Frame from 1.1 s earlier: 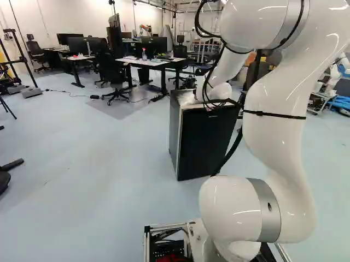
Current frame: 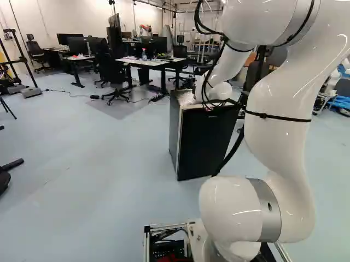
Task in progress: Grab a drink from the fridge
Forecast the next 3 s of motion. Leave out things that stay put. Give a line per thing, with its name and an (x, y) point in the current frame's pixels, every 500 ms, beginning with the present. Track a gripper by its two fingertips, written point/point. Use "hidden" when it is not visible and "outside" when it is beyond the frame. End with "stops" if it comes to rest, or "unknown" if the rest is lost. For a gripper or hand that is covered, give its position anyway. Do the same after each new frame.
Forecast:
red drink can: hidden hidden hidden (193, 104) (193, 110) (193, 115) (194, 118)
robot's right gripper: (193, 91)/(200, 91) (191, 93)/(198, 93) (189, 97)/(196, 97) (187, 105)/(195, 105) (187, 112)/(195, 112) (187, 117)/(196, 116) (188, 118)/(196, 118)

